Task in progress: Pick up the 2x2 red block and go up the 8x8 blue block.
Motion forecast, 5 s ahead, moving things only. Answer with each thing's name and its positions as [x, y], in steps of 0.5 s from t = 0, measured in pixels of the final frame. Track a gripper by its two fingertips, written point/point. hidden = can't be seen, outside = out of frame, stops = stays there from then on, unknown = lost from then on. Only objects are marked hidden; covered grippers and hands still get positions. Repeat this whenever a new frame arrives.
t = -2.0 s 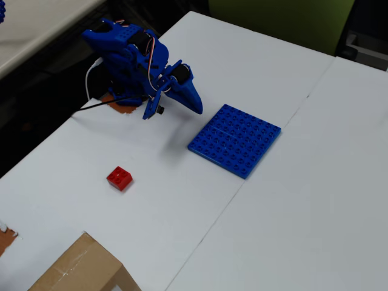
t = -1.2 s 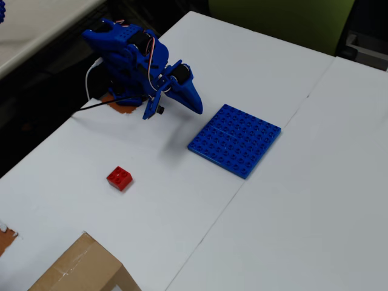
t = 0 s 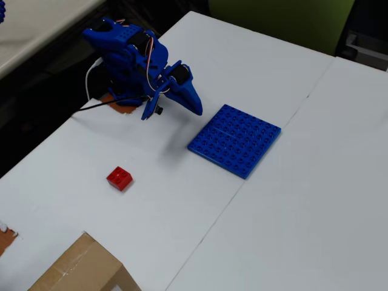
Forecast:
gripper: [198, 118]/[198, 118] [207, 113]/[207, 113] [189, 110]/[190, 109] [156, 125]/[158, 124] [136, 152]/[137, 151] [119, 166]/[121, 164] [112, 179]/[115, 177] [110, 180]/[122, 170] [118, 180]/[132, 167] [114, 182]/[129, 168] [112, 185]/[129, 170]

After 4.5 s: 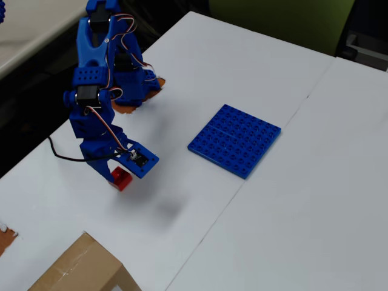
red 2x2 block: [119, 179] [119, 179] [119, 179] [120, 179] [123, 179] [138, 164] [166, 137] [188, 121] [205, 112] [222, 104] [229, 109]
gripper: [114, 182]/[129, 168] [112, 185]/[129, 170] [113, 187]/[129, 172] [114, 187]/[125, 177] [116, 187]/[126, 178] [134, 172]/[142, 162] [164, 141]/[169, 133] [200, 109]/[201, 101] [223, 103]/[216, 96] [230, 105]/[219, 100] [241, 112]/[229, 107]

